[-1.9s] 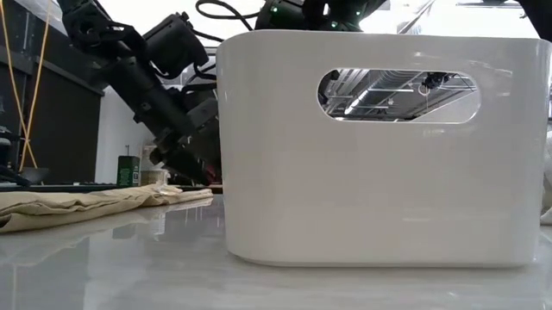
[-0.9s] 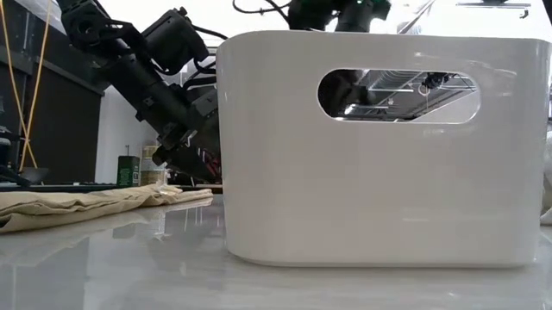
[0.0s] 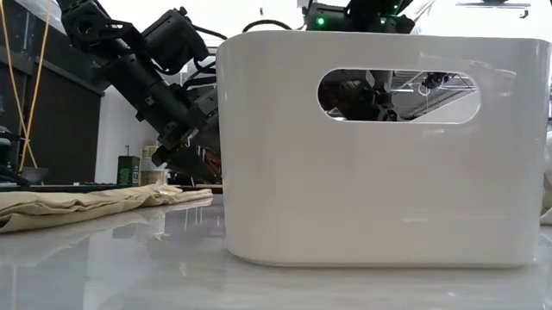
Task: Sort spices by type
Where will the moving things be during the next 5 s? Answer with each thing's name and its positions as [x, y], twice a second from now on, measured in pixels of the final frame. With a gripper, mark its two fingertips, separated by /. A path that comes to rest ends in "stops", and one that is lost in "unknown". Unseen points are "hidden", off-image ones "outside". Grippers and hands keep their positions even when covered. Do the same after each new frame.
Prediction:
robot's left gripper: [215, 181]/[237, 166] [216, 181]/[237, 166] [221, 177]/[243, 159] [225, 174]/[246, 156] [224, 172]/[246, 156] [223, 171]/[246, 156] [211, 184]/[234, 173] [210, 190]/[229, 175] [226, 177]/[242, 165] [230, 174]/[245, 159] [229, 174]/[245, 158]
robot's right gripper: [355, 178]/[355, 178] [339, 184]/[339, 184] [315, 180]/[315, 180] [322, 182]/[322, 182] [316, 181]/[316, 181] [305, 176]/[305, 176] [352, 145]/[352, 145] [417, 171]/[417, 171] [397, 187]/[397, 187] [370, 178]/[370, 178] [386, 169]/[386, 169]

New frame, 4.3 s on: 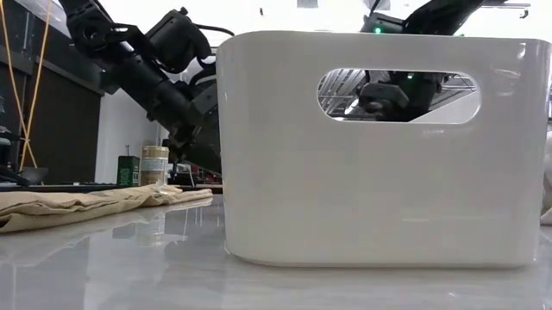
green spice tin: [129, 172] [129, 172] [129, 172] [129, 172] [129, 172] [129, 172] [129, 172] [129, 172] [127, 172] [136, 157] [154, 134]
robot's left gripper: [230, 174]/[245, 160] [229, 174]/[245, 158] [229, 173]/[245, 159] [231, 170]/[242, 162] [230, 169]/[243, 163] [190, 148]/[208, 140] [141, 133]/[168, 134] [120, 155]/[154, 157] [110, 164]/[145, 166] [122, 167]/[132, 167] [197, 98]/[204, 93]
robot's right gripper: [380, 182]/[380, 182] [367, 176]/[367, 176] [413, 167]/[413, 167] [387, 176]/[387, 176] [373, 172]/[373, 172] [380, 175]/[380, 175] [378, 175]/[378, 175] [378, 175]/[378, 175] [378, 175]/[378, 175] [378, 170]/[378, 170] [367, 94]/[367, 94]

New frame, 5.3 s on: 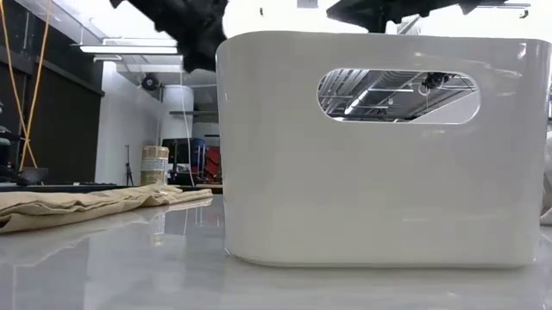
green spice tin: hidden hidden hidden [310, 65] [311, 63] [328, 81] hidden hidden hidden hidden hidden
robot's left gripper: [241, 75]/[244, 69] [299, 67]/[301, 63] [301, 66]/[303, 61] [303, 63]/[305, 58] [303, 63]/[305, 58] [276, 79]/[281, 71] [233, 101]/[244, 88] stops
robot's right gripper: [324, 31]/[324, 34] [316, 21]/[316, 47] [317, 46]/[318, 62] [302, 53]/[303, 68] [304, 65]/[305, 70] [313, 73]/[314, 77] [335, 115]/[341, 120] [319, 148]/[327, 152] [313, 157]/[323, 161] [312, 159]/[326, 165] [312, 131]/[326, 141]

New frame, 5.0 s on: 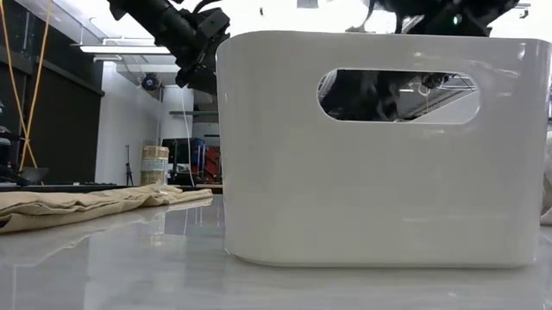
robot's left gripper: [232, 97]/[245, 85] [232, 98]/[245, 86] [231, 98]/[245, 87] [230, 98]/[245, 87] [207, 120]/[215, 114] [202, 173]/[203, 173] [214, 193]/[214, 193] [228, 181]/[228, 181] [237, 174]/[237, 174] [239, 172]/[239, 172] [245, 167]/[245, 167]
robot's right gripper: [312, 131]/[326, 141] [353, 138]/[354, 139] [351, 172]/[351, 172] [357, 173]/[357, 173] [347, 150]/[347, 150] [358, 158]/[358, 158] [356, 169]/[356, 169] [362, 167]/[362, 167] [358, 162]/[358, 162] [346, 162]/[346, 162] [336, 163]/[336, 163]

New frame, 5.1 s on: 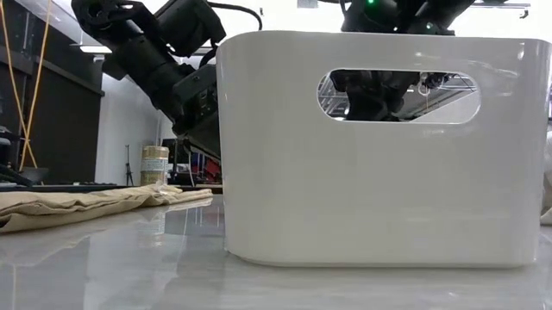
robot's left gripper: [245, 167]/[245, 167] [245, 167]/[245, 167] [245, 166]/[245, 166] [245, 166]/[245, 166] [245, 166]/[245, 166] [245, 166]/[245, 166] [245, 166]/[245, 166] [226, 146]/[226, 146] [198, 87]/[203, 85] [149, 127]/[173, 128] [143, 151]/[170, 155]
robot's right gripper: [337, 164]/[337, 164] [355, 177]/[355, 177] [353, 187]/[353, 187] [346, 182]/[346, 182] [339, 179]/[339, 179] [332, 177]/[332, 177] [333, 177]/[333, 177] [344, 164]/[344, 164] [344, 146]/[344, 146] stops

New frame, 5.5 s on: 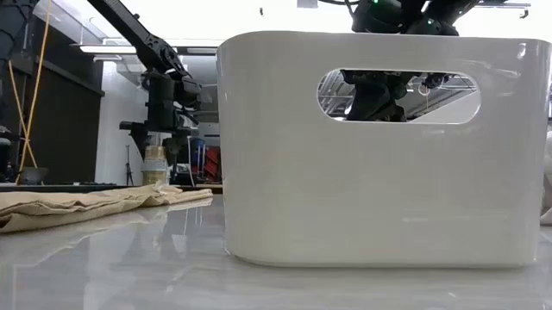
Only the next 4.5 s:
tan spice jar with white label: [154, 168] [210, 99] [266, 29] [279, 22] [283, 59] [307, 90] [310, 96] stops
robot's left gripper: [147, 163]/[169, 165] [173, 126]/[188, 124] [225, 8]/outside [282, 3]/outside [276, 90]/[270, 74] [284, 100]/[275, 85] [262, 38]/[266, 16] [238, 40]/outside [252, 21]/outside [251, 22]/outside
robot's right gripper: [344, 145]/[344, 145] [350, 91]/[350, 91] [399, 63]/[399, 63] [415, 63]/[415, 63] [410, 73]/[410, 73] [401, 80]/[401, 80] [428, 69]/[428, 73] outside outside outside

